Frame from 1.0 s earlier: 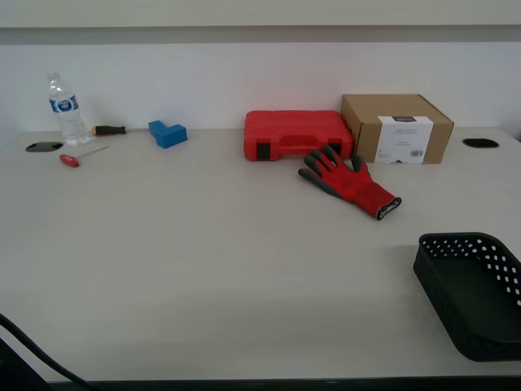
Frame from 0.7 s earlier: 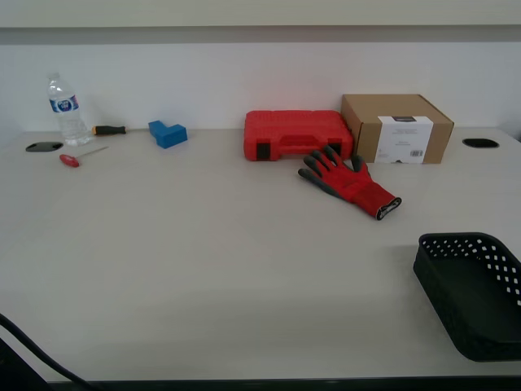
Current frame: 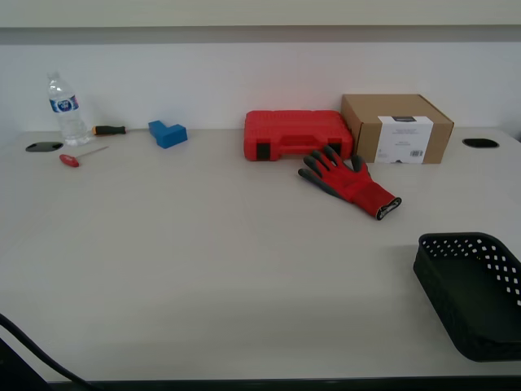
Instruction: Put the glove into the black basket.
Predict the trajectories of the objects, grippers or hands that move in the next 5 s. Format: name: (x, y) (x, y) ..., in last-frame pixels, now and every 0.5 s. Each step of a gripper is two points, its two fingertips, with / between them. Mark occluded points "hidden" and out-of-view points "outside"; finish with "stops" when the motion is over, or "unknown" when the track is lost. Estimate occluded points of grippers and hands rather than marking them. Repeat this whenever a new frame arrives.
red and black work glove: (349, 182) (349, 182) (349, 182) (349, 182) (349, 182) (349, 182) (349, 182) (353, 183) (360, 185) (367, 190) (410, 140)
robot's right gripper: outside outside (433, 58)/(433, 58) (398, 102)/(398, 102) (372, 126)/(372, 126) (354, 154)/(361, 153) (360, 183)/(377, 180) (373, 196)/(387, 192) (383, 206)/(395, 202) (396, 209)/(397, 209) (423, 116)/(423, 116)

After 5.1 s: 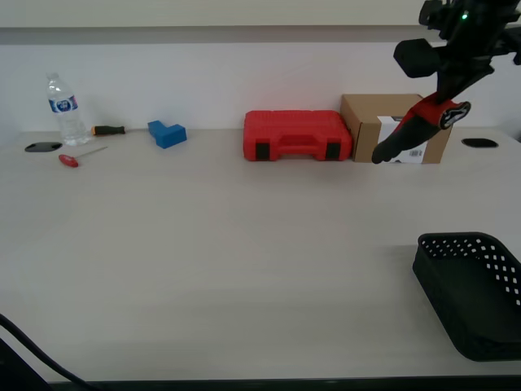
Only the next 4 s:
red and black work glove: (419, 128) (465, 208) (467, 234) (468, 257) (471, 272) stops
robot's right gripper: (439, 108)/(439, 108) (512, 203)/(512, 203) (494, 233)/(495, 233) (489, 233)/(506, 231) (456, 167)/(474, 166) stops

